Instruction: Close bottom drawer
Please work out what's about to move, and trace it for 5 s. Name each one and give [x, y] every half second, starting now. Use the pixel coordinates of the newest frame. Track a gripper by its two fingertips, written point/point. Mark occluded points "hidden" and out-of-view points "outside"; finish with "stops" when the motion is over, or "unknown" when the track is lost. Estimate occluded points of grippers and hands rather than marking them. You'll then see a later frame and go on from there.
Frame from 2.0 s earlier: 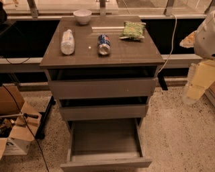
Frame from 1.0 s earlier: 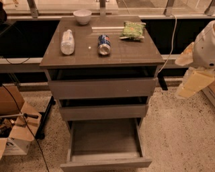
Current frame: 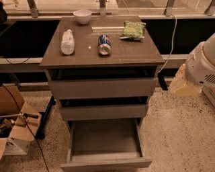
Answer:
robot gripper with yellow fingers: [170, 87]/[171, 91] [155, 99]/[156, 103] [140, 112]/[140, 116] [128, 121]/[129, 125] [125, 125]/[125, 128] [122, 129]/[122, 132] [121, 135]/[122, 138] [123, 142]/[123, 144] [122, 145]/[123, 148] [123, 148]/[124, 151] [127, 152]/[128, 155]

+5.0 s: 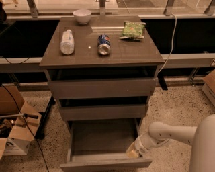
gray wooden drawer: [106, 144] [106, 144] [106, 144] [106, 144] [106, 144] [106, 140] [105, 137] [105, 136] [105, 132] [105, 129] [105, 126]
robot gripper with yellow fingers: [127, 152]/[128, 155] [134, 159]/[135, 162] [139, 168]/[140, 171] [137, 167]/[138, 170] [134, 168]/[135, 171] [133, 165]/[134, 168] [132, 162]/[133, 165] [130, 156]/[132, 159] [128, 151]/[130, 154] [126, 145]/[127, 148] [125, 140]/[126, 143]

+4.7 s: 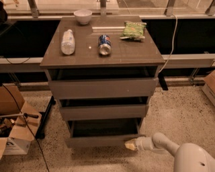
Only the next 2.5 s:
gray wooden drawer: [105, 128] [105, 125] [105, 122] [105, 120] stops
robot gripper with yellow fingers: [125, 143]/[127, 146] [125, 138]/[126, 141] [124, 133]/[125, 136] [124, 129]/[124, 132] [124, 128]/[123, 133] [124, 127]/[121, 133]

